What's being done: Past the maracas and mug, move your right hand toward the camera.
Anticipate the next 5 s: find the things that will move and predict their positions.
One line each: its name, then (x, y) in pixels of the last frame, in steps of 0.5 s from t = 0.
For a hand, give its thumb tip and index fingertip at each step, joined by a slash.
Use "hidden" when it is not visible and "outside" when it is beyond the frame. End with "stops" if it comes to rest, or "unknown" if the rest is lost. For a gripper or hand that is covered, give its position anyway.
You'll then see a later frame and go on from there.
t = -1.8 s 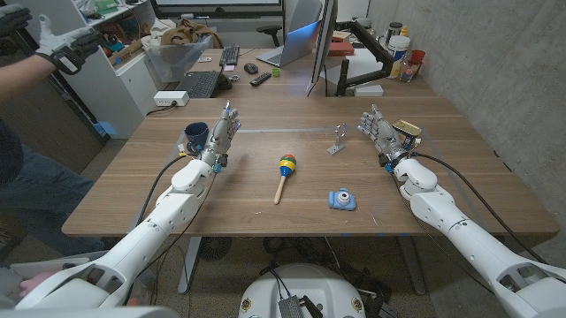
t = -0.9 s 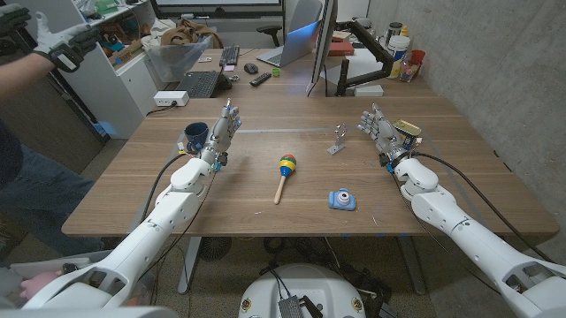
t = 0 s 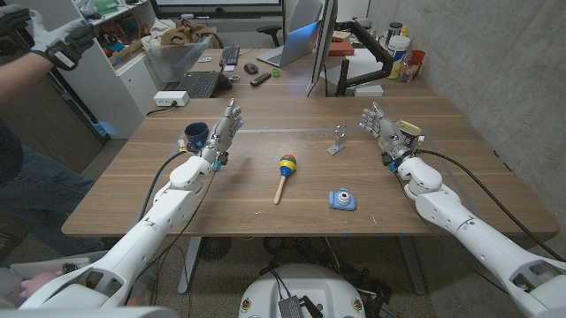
right robot hand: (374, 102)/(365, 110) (378, 102)/(367, 109) (384, 101)/(371, 107) (384, 99)/(371, 105) (385, 98)/(370, 103) (384, 97)/(368, 101) (380, 96)/(364, 98) (372, 94)/(357, 97) stops
person's gloved right hand: (33, 11)/(83, 19) (26, 10)/(76, 15) (18, 8)/(70, 13) (10, 6)/(61, 10) (3, 4)/(53, 6) (1, 3)/(44, 2) (1, 1)/(35, 0) (2, 1)/(32, 0) (2, 1)/(30, 0) stops

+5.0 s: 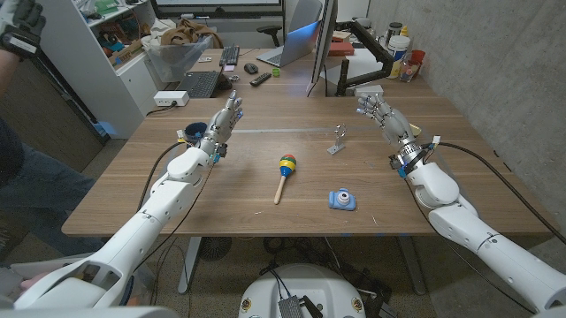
right robot hand: (375, 93)/(360, 98) (373, 93)/(362, 99) (373, 94)/(364, 99) (372, 96)/(365, 99) (370, 98)/(363, 100) (368, 99)/(363, 101) (366, 100)/(363, 102) (364, 104)/(361, 104) (364, 110)/(360, 106) (364, 114)/(360, 107) (362, 119)/(357, 109)
person's gloved right hand: (4, 1)/(27, 0) (3, 1)/(22, 0) (1, 2)/(17, 0) (0, 2)/(12, 0) (0, 2)/(11, 0) (0, 4)/(11, 0) (0, 4)/(13, 0) (0, 5)/(16, 0) (0, 5)/(18, 2) (0, 5)/(19, 2) outside

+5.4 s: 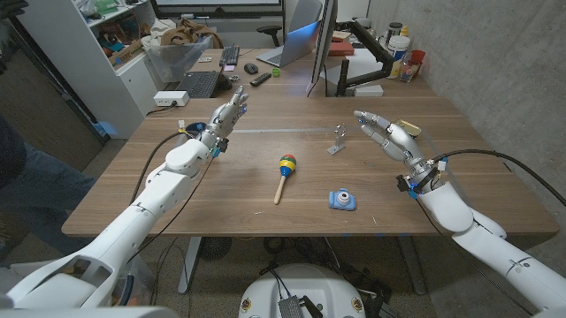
right robot hand: (362, 126)/(355, 112) (358, 133)/(351, 117) (354, 138)/(347, 121) (349, 144)/(342, 125) (345, 149)/(339, 129) (341, 154)/(335, 133) (339, 161)/(334, 139) (335, 167)/(331, 146) (330, 174)/(326, 151) (326, 178)/(322, 154) (323, 181)/(319, 158)

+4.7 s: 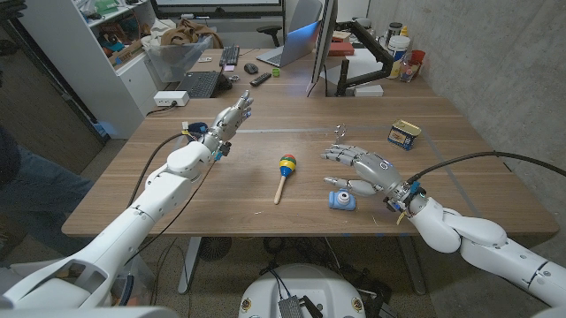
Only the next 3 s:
right robot hand: (325, 179)/(321, 155) (323, 183)/(318, 160) (321, 187)/(316, 164) (318, 192)/(313, 169) (317, 195)/(312, 173) (316, 197)/(312, 176) (316, 200)/(312, 179)

